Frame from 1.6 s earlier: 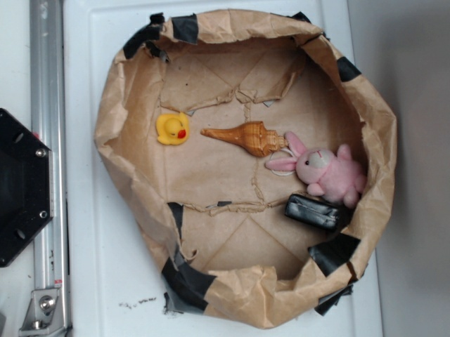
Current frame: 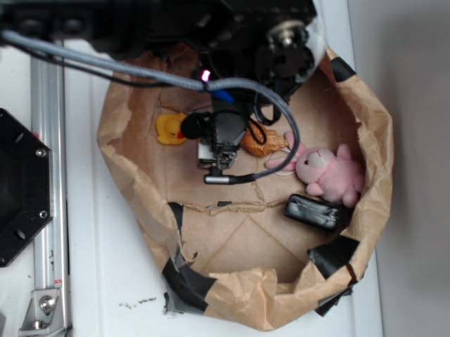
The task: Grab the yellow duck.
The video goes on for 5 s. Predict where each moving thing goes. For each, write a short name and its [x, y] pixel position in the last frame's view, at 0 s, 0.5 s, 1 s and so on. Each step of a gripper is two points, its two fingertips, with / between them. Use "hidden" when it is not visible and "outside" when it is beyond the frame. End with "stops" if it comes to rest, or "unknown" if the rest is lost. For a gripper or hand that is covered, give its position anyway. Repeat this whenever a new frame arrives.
black robot gripper: [200, 112]/[250, 116] [193, 118]/[235, 129] [188, 121]/[229, 133] [175, 121]/[216, 135] [162, 120]/[201, 135] [160, 119]/[199, 132] [158, 120]/[195, 134] [158, 121]/[194, 135] [167, 132]/[198, 144] [170, 129]/[204, 141] [173, 126]/[209, 138]

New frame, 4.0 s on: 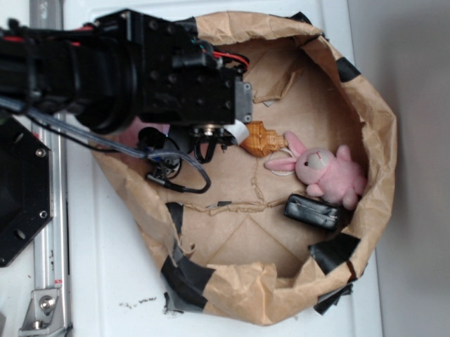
yellow rubber duck: hidden hidden hidden [198, 138] hidden hidden hidden hidden hidden hidden [231, 152]
black robot gripper: [167, 132]/[198, 144] [170, 129]/[204, 141] [173, 126]/[209, 138] [177, 123]/[215, 135] [188, 124]/[227, 134] [192, 125]/[230, 134] [195, 125]/[226, 133] [201, 120]/[224, 125] [201, 112]/[225, 115] [205, 117]/[231, 117] [218, 151]/[246, 147]

